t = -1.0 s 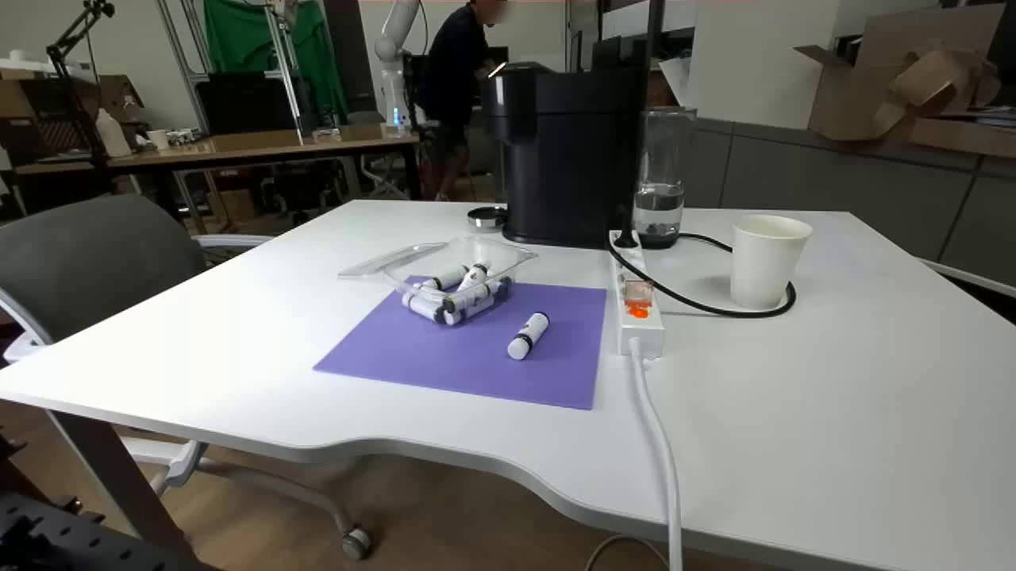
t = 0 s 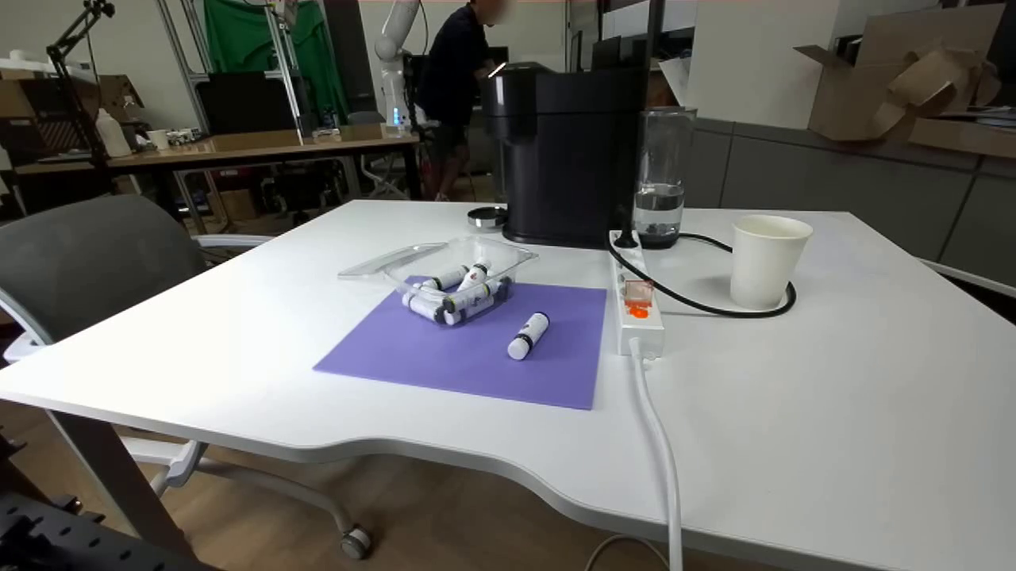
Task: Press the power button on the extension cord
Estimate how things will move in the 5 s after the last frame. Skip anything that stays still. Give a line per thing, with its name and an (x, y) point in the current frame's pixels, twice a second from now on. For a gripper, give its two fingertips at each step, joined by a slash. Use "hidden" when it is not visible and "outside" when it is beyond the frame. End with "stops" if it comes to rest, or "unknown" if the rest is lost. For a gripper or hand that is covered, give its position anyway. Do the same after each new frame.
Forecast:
black robot gripper: outside (417, 21)/(524, 11) (509, 64)/(579, 61) (599, 136)/(611, 136) (628, 166)/(636, 166) (633, 173)/(640, 173) (647, 203)/(655, 203) (654, 248)/(662, 248) (650, 274)/(658, 274) (641, 287)/(649, 287) (641, 293)/(649, 293)

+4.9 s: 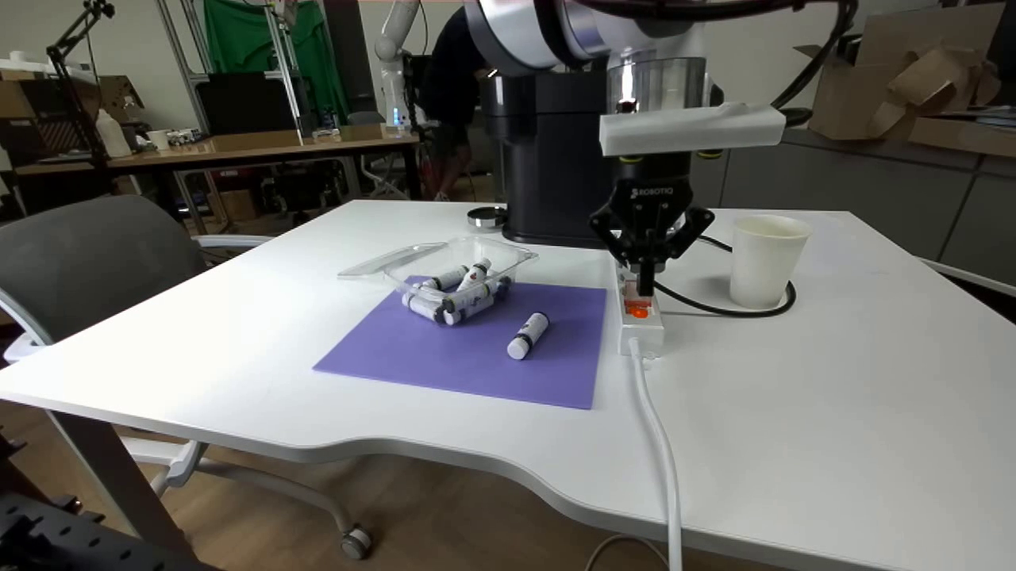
white power strip: (635, 297) (635, 297) (635, 297) (635, 297) (635, 297) (635, 297) (640, 297) (638, 297) (638, 297) (624, 297) (610, 297)
black robot gripper: (641, 295)/(649, 295) (640, 288)/(648, 288) (638, 283)/(646, 283) (635, 288)/(643, 288) (634, 299)/(641, 299) (636, 311)/(644, 311) (644, 315)/(652, 315) (643, 309)/(651, 309) (641, 311)/(649, 311) (619, 311)/(627, 311) (597, 311)/(605, 311)

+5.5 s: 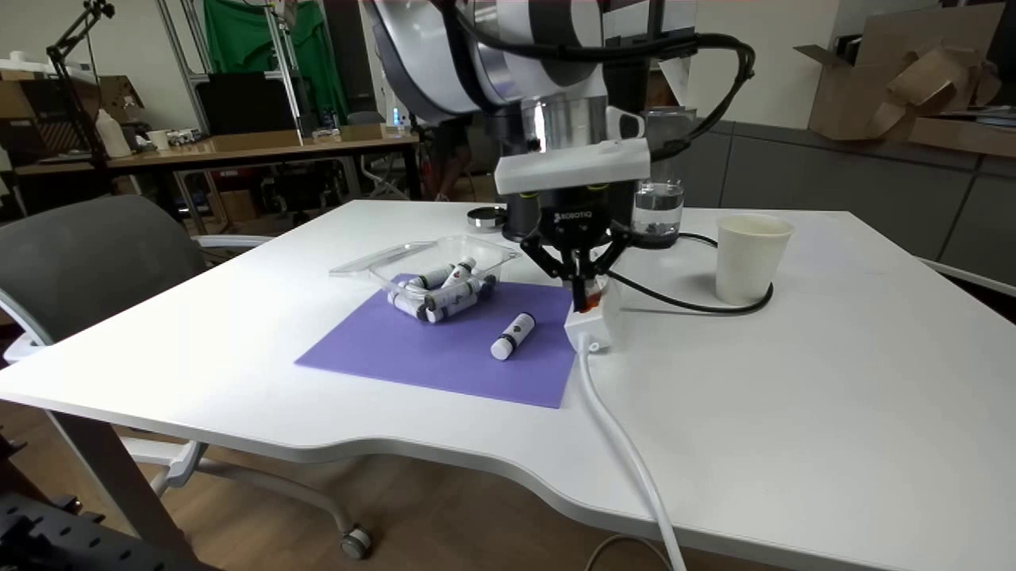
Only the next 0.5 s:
black robot gripper: (576, 311)/(584, 311) (537, 281)/(544, 281)

